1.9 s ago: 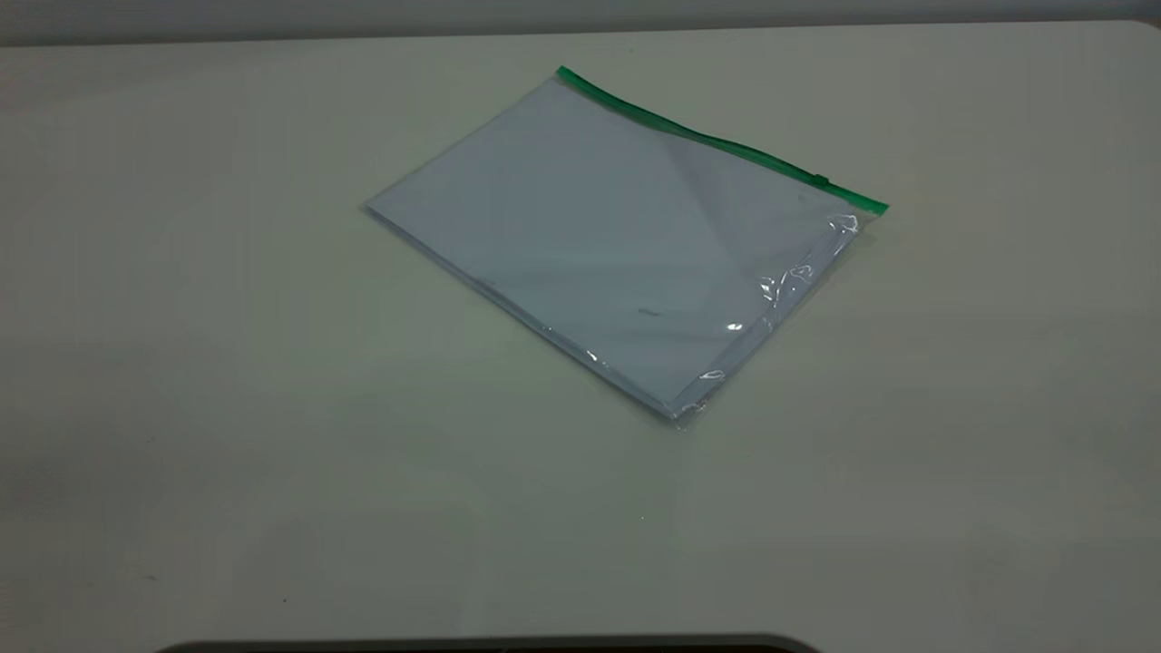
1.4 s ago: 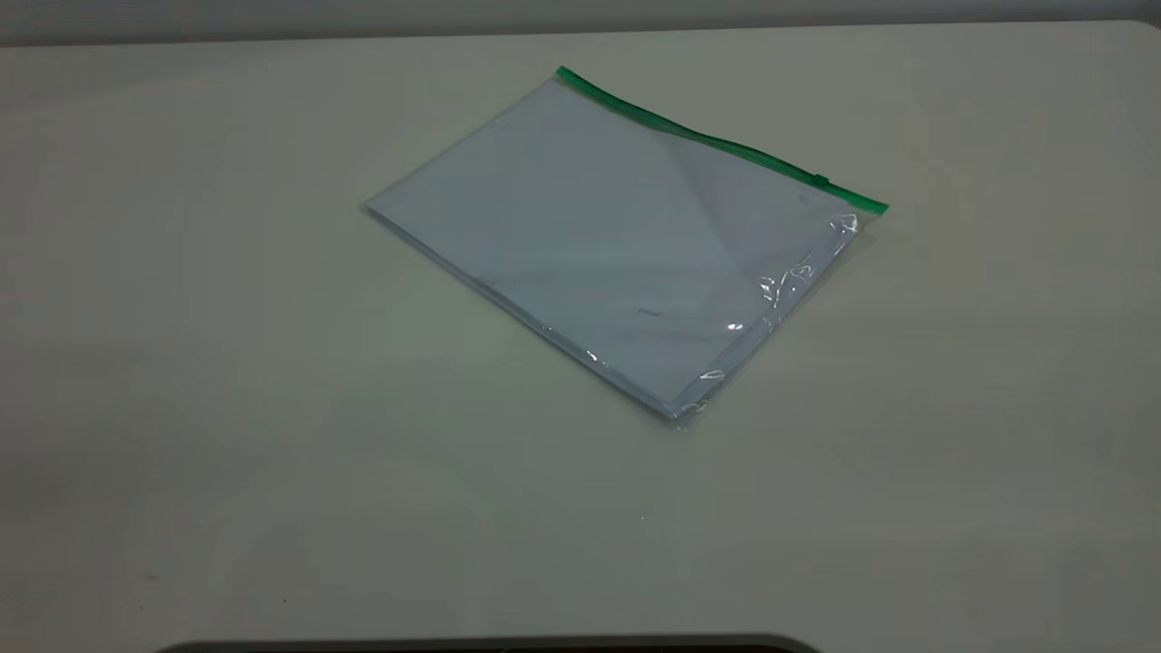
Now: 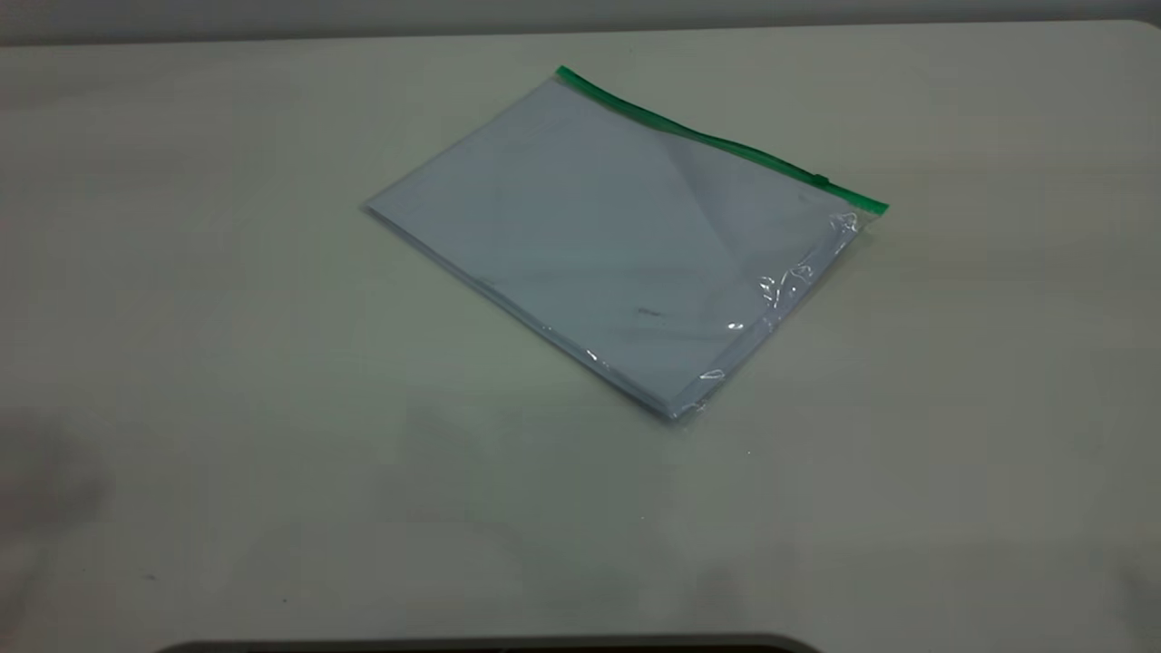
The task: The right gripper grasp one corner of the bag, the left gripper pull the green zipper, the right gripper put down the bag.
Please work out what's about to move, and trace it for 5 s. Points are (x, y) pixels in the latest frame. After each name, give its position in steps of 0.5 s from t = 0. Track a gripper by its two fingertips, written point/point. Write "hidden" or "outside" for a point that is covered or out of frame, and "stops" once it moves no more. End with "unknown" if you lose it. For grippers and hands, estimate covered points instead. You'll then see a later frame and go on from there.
clear plastic bag with green zipper: (626, 236) (626, 236) (626, 236) (626, 236) (626, 236) (626, 236) (621, 236) (553, 280) (486, 325) (446, 325) (419, 304)
robot's left gripper: outside outside outside outside outside outside outside outside outside/(410, 15) (435, 21)/(456, 57) (466, 33)/(487, 66)
robot's right gripper: outside (1133, 43)/outside (871, 129)/(918, 147) (841, 181)/(878, 207) (854, 214)/(894, 246) (837, 208)/(873, 238) (782, 214)/(808, 234) (774, 177)/(775, 178) (663, 209)/(663, 208) (540, 147)/(541, 147) (524, 127)/(524, 126)

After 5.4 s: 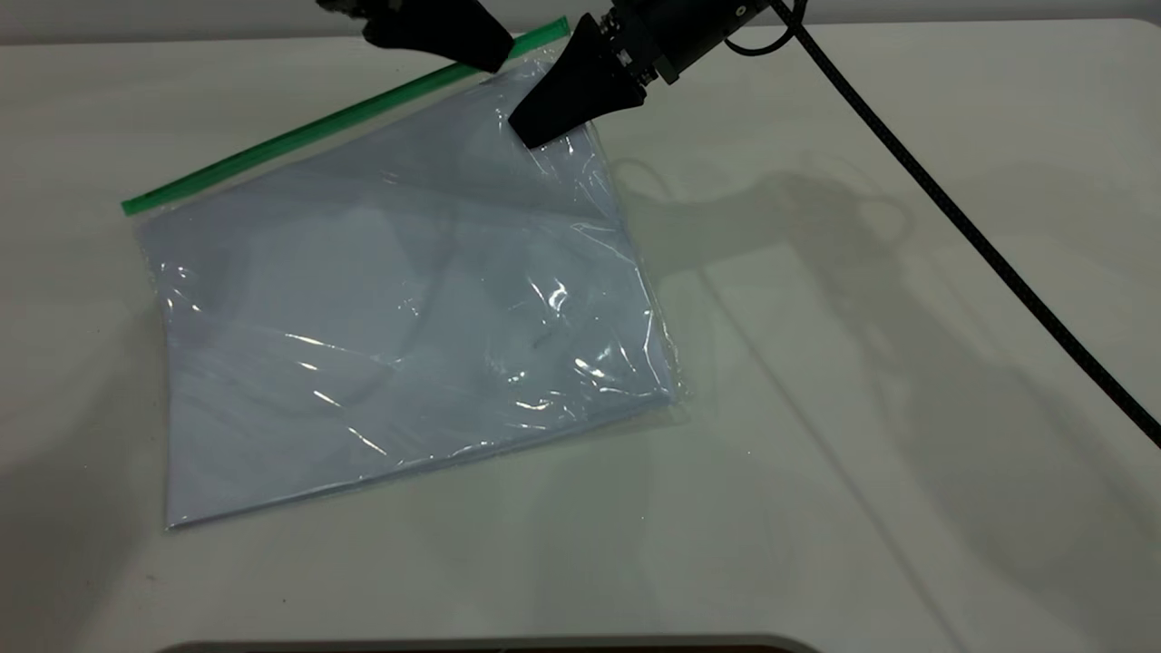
clear plastic bag with green zipper: (399, 288) (400, 288) (400, 287) (409, 281) (452, 250) (495, 229) (536, 223) (556, 220) (577, 294) stops
robot's left gripper: (487, 41)/(512, 70) (494, 52)/(510, 70) (498, 55)/(507, 64) (502, 58)/(504, 61) (460, 62)/(463, 65) (360, 106)/(362, 109) (281, 156)/(282, 159) (257, 163)/(259, 167) (246, 117)/(273, 132) outside outside
robot's right gripper: (522, 125)/(523, 124) (522, 125)/(523, 124) (522, 125)/(523, 124) (522, 123)/(522, 122) (576, 76)/(576, 76) (645, 47)/(645, 48) (687, 43)/(688, 44) (693, 43)/(694, 44) (729, 59)/(750, 65) outside outside

